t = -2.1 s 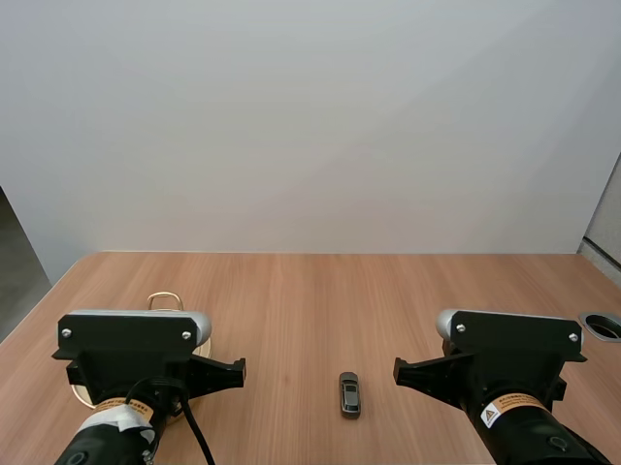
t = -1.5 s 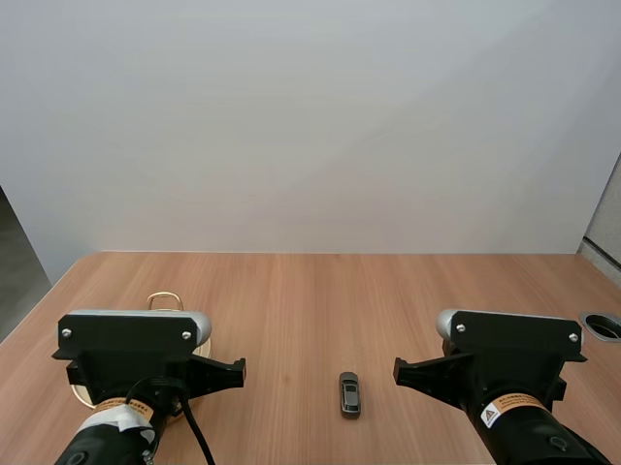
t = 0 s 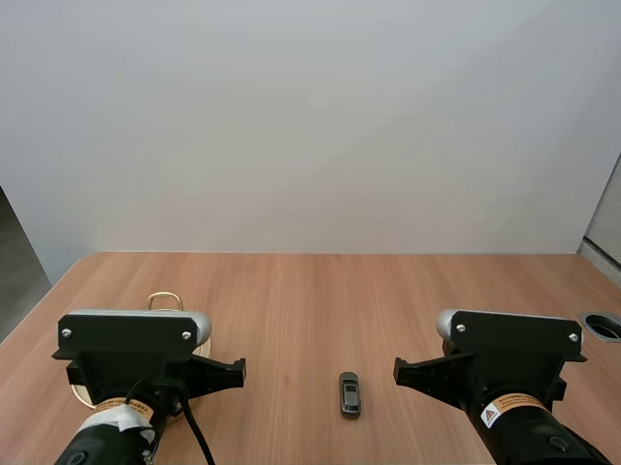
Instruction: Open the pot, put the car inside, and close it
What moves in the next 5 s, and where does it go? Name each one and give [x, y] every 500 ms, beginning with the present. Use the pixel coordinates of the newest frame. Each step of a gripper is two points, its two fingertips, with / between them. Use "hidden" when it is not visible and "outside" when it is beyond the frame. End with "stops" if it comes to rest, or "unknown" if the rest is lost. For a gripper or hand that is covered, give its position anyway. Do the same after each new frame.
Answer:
robot's left gripper: [188, 327]/[188, 327] [188, 327]/[188, 327] [188, 327]/[188, 327] [188, 327]/[188, 327] [187, 322]/[187, 322] [165, 265]/[165, 265] [33, 79]/[33, 79] [114, 134]/[114, 134] [66, 221]/[135, 235] [55, 321]/[131, 328] [93, 318]/[159, 325]
robot's right gripper: [451, 344]/[451, 344] [451, 344]/[451, 344] [450, 344]/[450, 344] [449, 344]/[449, 344] [456, 344]/[456, 344] [466, 303]/[466, 303] [466, 184]/[466, 184] [447, 152]/[447, 152] [375, 190]/[432, 183] [359, 225]/[416, 222] [351, 243]/[408, 239]

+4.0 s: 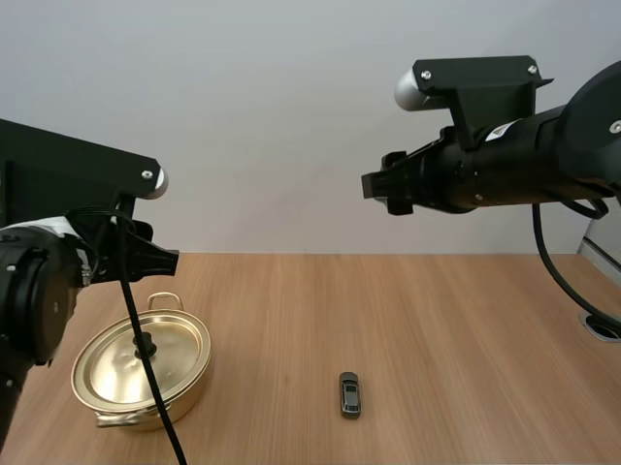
robot's left gripper: [66, 221]/[135, 235] [55, 321]/[131, 328] [93, 318]/[159, 325] [107, 324]/[168, 330] [116, 334]/[174, 340] [124, 339]/[167, 343] [137, 342]/[151, 343] [118, 331]/[172, 338] [123, 329]/[177, 336] [139, 334]/[163, 336] [141, 328]/[163, 329]
robot's right gripper: [375, 190]/[432, 183] [359, 225]/[416, 222] [351, 243]/[408, 239] [356, 248]/[412, 242] stops

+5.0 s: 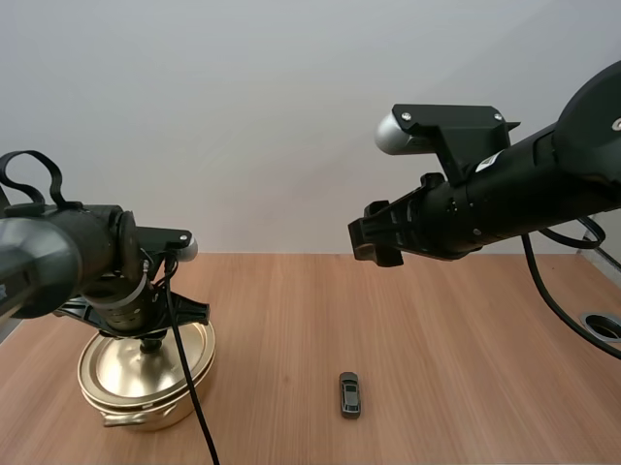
gold pot lid with black knob: [146, 355] [115, 285] [84, 215] [81, 201] [86, 200] [87, 200] [87, 200] [87, 200] [87, 200] [61, 172] [19, 125]
small gray toy car: [349, 395] [349, 395] [349, 395] [349, 395] [349, 395] [349, 395] [349, 395] [349, 395] [346, 393] [330, 351] [285, 292]
robot's left gripper: [141, 328]/[163, 329] [118, 256]/[142, 258] [67, 170]/[99, 173] [75, 167]/[107, 169] [75, 166]/[107, 169] [75, 166]/[107, 169] [75, 166]/[107, 169] [75, 166]/[107, 169] [75, 166]/[107, 169] [67, 156]/[100, 161] outside
robot's right gripper: [355, 248]/[411, 241] [354, 250]/[408, 244] [335, 320]/[381, 322] [337, 387]/[383, 388] [337, 382]/[381, 380] [336, 403]/[378, 402] [333, 407]/[374, 397] [334, 421]/[373, 412] [345, 414]/[364, 410] [330, 363]/[347, 358] [280, 278]/[296, 275]

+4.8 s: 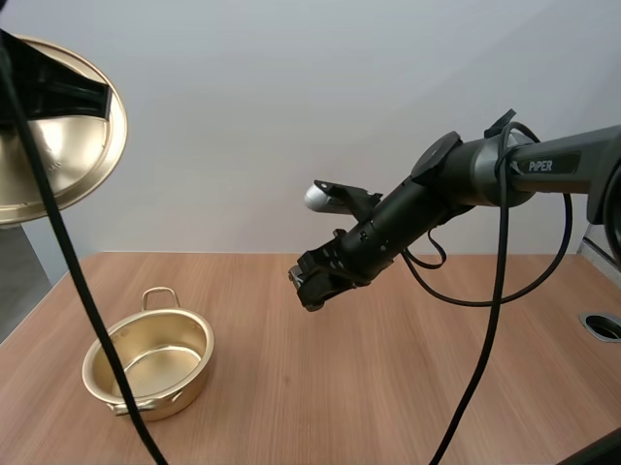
gold pot lid with black knob: [21, 131] [15, 117] [10, 103] [5, 92] [5, 92] [5, 92] [5, 92] [4, 92] [4, 92] [10, 139] [84, 263]
small gray toy car: [306, 289] [255, 298] [204, 307] [163, 318] [157, 336] [153, 344] [153, 343] [156, 349] [159, 355] stops
robot's left gripper: outside/[32, 99] outside outside outside outside outside outside outside outside outside [78, 234]/[107, 240]
robot's right gripper: [299, 299]/[316, 297] [237, 298]/[253, 292] [203, 331]/[218, 320] [158, 334]/[173, 321] [155, 355]/[168, 339] [154, 359]/[167, 344] [149, 352]/[163, 337] [143, 358]/[168, 332] [136, 345]/[166, 317] [186, 267]/[218, 237] [298, 197]/[340, 180]

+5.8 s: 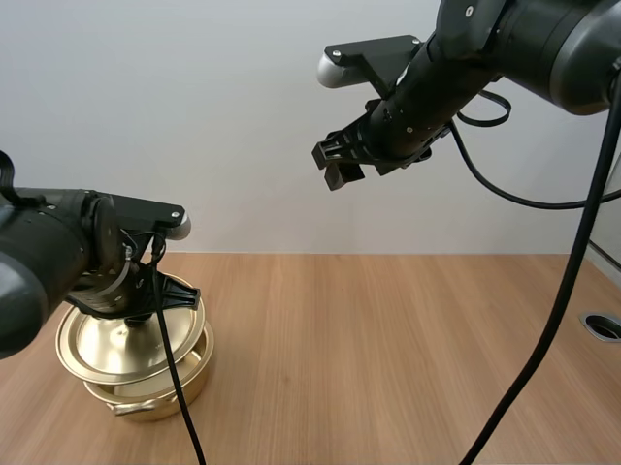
gold pot lid with black knob: [130, 327] [140, 349] [145, 348] [149, 347] [149, 348] [148, 348] [145, 346] stops
robot's left gripper: [126, 300]/[149, 303] [135, 317]/[157, 320] [142, 319]/[163, 321] [146, 325]/[167, 327] [145, 322]/[167, 324] [129, 310]/[175, 321] [107, 288]/[158, 306] [98, 259]/[151, 280] [136, 240]/[136, 240] [175, 253]/[175, 253] [190, 304]/[191, 304]
robot's right gripper: [327, 180]/[375, 166] [327, 180]/[375, 167] [328, 184]/[376, 171] [329, 181]/[377, 168] [327, 180]/[375, 166] [320, 177]/[369, 164] [321, 178]/[369, 165] [321, 179]/[369, 166] [369, 213]/[370, 213] [412, 257]/[412, 257] [419, 297]/[419, 297]

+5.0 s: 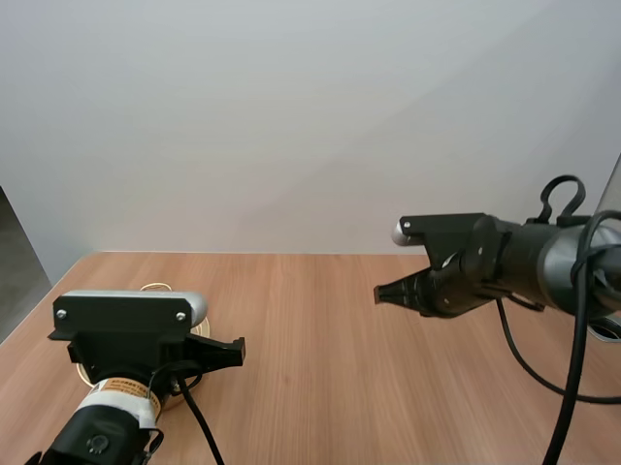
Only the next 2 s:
robot's left gripper: [190, 304]/[191, 304] [186, 304]/[186, 304] [188, 313]/[188, 313] [191, 330]/[191, 330] [181, 324]/[181, 324]
robot's right gripper: [419, 297]/[419, 297] [436, 342]/[436, 342] [445, 324]/[445, 324] [437, 341]/[437, 341] [434, 347]/[434, 347]

